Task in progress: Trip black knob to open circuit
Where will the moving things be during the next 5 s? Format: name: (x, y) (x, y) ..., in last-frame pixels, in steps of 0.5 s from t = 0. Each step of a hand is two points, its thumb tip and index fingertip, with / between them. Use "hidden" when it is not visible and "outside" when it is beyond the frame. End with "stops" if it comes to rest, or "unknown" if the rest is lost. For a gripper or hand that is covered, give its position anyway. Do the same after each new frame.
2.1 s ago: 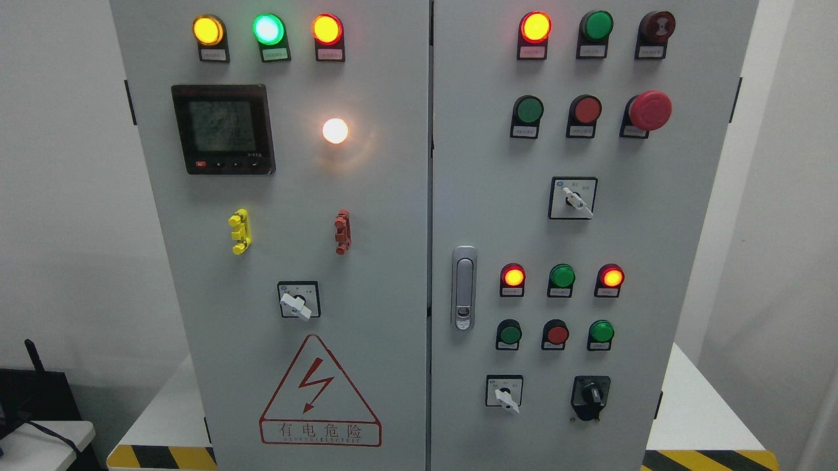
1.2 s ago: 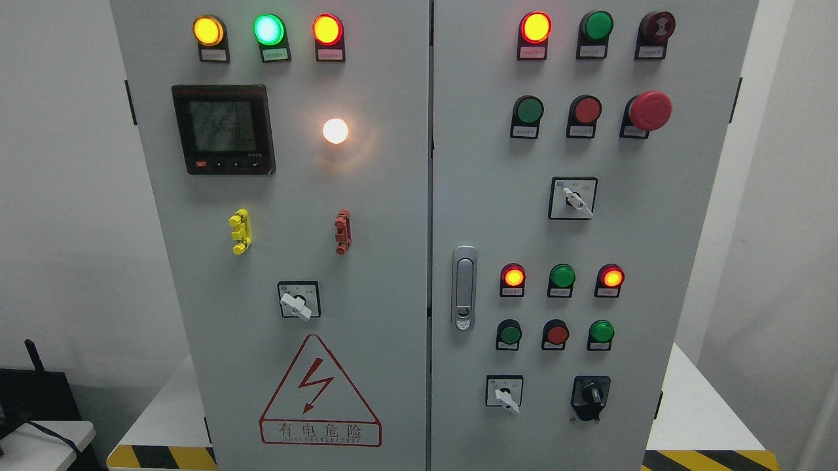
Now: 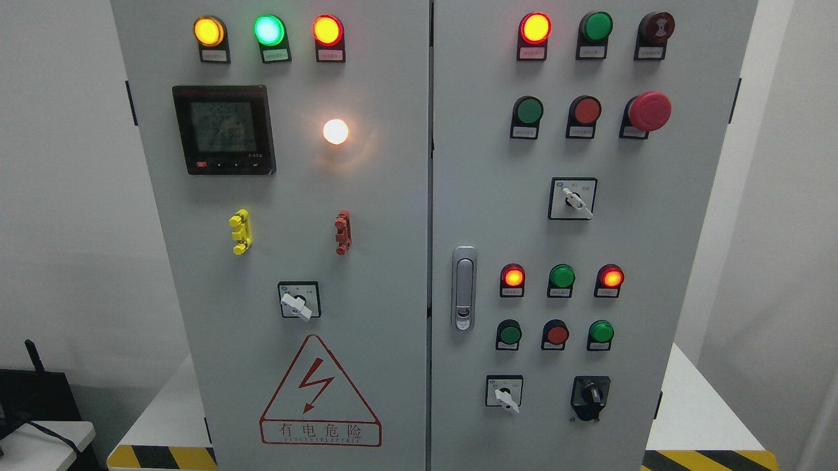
robot hand: outside outside outside outside outside outside outside (635, 468)/(664, 456) (616, 457)/(645, 439) (595, 444)/(621, 427) (585, 438)/(611, 422)

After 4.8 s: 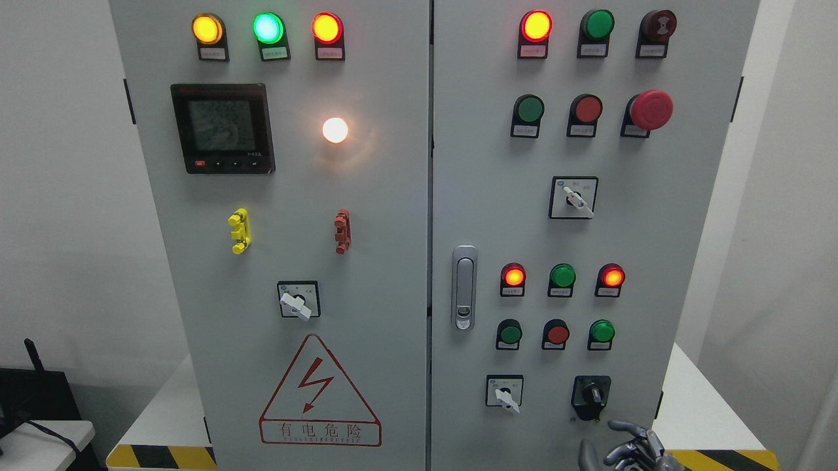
robot hand: (584, 441)/(610, 424) (588, 434)/(613, 419) (591, 428)/(616, 414) (589, 423)/(613, 412) (583, 419)/(607, 408) (581, 417)/(602, 408) (579, 413)/(598, 406) (580, 413)/(598, 407) stops

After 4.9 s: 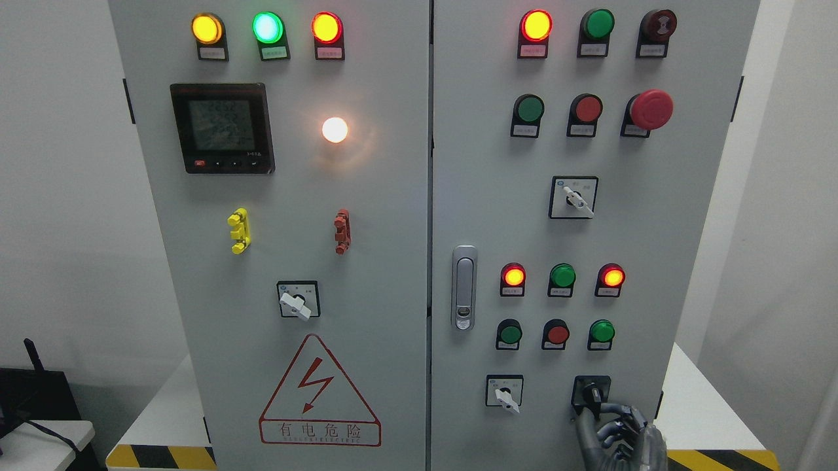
robot hand: (585, 409)/(598, 407) (584, 408)/(598, 407) (583, 407)/(598, 406) (583, 406)/(597, 406) (582, 406)/(597, 406) (582, 406)/(597, 406) (581, 406)/(596, 406) (580, 406)/(596, 406) (575, 406)/(594, 406) (570, 406)/(593, 405) (568, 404)/(593, 404)

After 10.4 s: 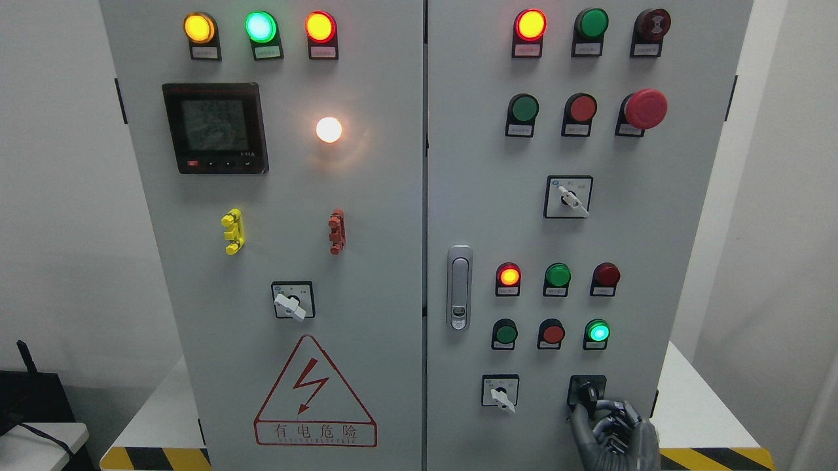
robot's right hand: (577, 428) (574, 429) (574, 429) (574, 428) (573, 427) (572, 427) (573, 428) (574, 430) (579, 437) (578, 442) outside

